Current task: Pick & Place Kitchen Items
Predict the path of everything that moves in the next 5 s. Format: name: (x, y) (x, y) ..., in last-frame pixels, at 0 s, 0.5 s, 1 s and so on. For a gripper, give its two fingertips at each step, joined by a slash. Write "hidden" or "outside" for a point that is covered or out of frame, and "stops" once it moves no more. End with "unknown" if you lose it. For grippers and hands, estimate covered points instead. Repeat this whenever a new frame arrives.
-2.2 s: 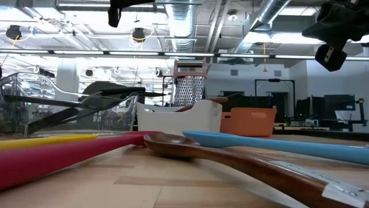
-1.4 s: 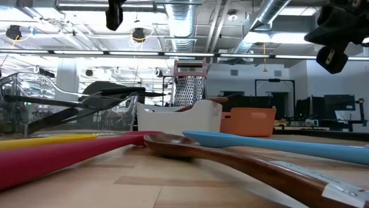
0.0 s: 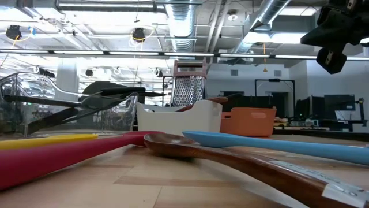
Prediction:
yellow silicone spatula: (39, 141) (39, 141) (39, 141) (39, 141) (38, 141) (36, 141) (37, 140) (35, 120) (42, 81) (93, 6) (170, 8)
robot's left gripper: outside outside (18, 69)/(20, 68) (28, 114)/(49, 109) (27, 148)/(48, 144) (35, 161)/(50, 160) (40, 161)/(43, 161) (25, 139)/(26, 139) (46, 95)/(46, 95) outside outside
robot's right gripper: (299, 42)/(299, 42) (299, 43)/(299, 43) (300, 48)/(300, 48) (302, 54)/(302, 54) stops

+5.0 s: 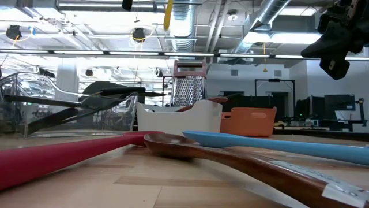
yellow silicone spatula: (170, 8) (176, 31) (183, 55) (187, 74) (185, 86) (183, 99) (184, 104) (184, 109) stops
robot's left gripper: outside outside (190, 42)/(190, 42) (197, 71)/(197, 71) (194, 88)/(194, 88) (192, 93)/(193, 93) (195, 83)/(198, 84) (186, 7)/(189, 5) outside outside outside
robot's right gripper: (300, 56)/(300, 56) (295, 54)/(295, 54) (291, 56)/(291, 56) (291, 56)/(291, 56) (291, 56)/(291, 56) (292, 57)/(292, 57) (292, 57)/(292, 57) (292, 58)/(292, 58) (292, 58)/(292, 58) (298, 64)/(298, 64) (298, 66)/(298, 66)

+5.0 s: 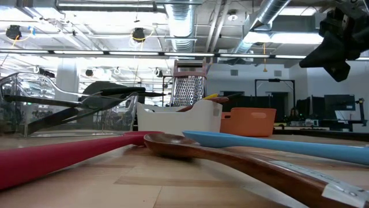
robot's left gripper: outside outside outside outside (151, 33)/(151, 33) outside outside outside (198, 11)/(198, 11) (108, 88)/(108, 88) (119, 94)/(126, 93)

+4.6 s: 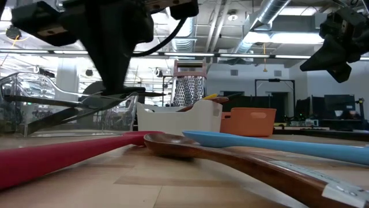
red silicone spatula: (70, 154) (70, 154) (70, 154) (70, 154) (70, 154) (71, 149) (95, 89) (123, 16) (160, 7) (184, 15) (190, 48)
robot's left gripper: (116, 92)/(116, 92) (117, 99)/(128, 97) (125, 131)/(143, 131) (121, 136)/(137, 136) (119, 155)/(136, 157) (125, 157)/(127, 158) (143, 99)/(146, 98) (176, 5)/(177, 3) outside outside (200, 41)/(200, 41)

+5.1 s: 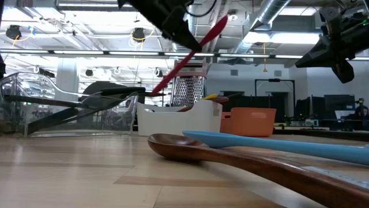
red silicone spatula: (191, 55) (184, 79) (182, 85) (184, 92) (188, 101) stops
robot's left gripper: (200, 48)/(201, 48) (193, 73)/(193, 73) (188, 84)/(188, 84) (188, 84)/(189, 84) (193, 62)/(195, 60) (183, 5)/(183, 1) outside outside outside outside outside
robot's right gripper: (294, 65)/(294, 65) (294, 65)/(294, 65) (294, 65)/(294, 65) (294, 65)/(294, 65) (294, 65)/(294, 65) (294, 65)/(294, 65) (294, 65)/(294, 65) (294, 65)/(294, 65) (289, 50)/(289, 50) (288, 18)/(288, 18) (274, 2)/(274, 2)

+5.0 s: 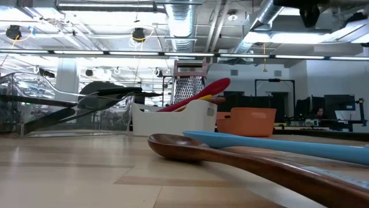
robot's right gripper: (274, 2)/(274, 2) (262, 25)/(262, 25) (264, 52)/(264, 52) (268, 67)/(268, 67) (264, 74)/(264, 74) (282, 95)/(282, 95) (288, 108)/(293, 110) (281, 106)/(293, 110) (283, 106)/(292, 110) (282, 106)/(291, 110) (280, 112)/(292, 116)

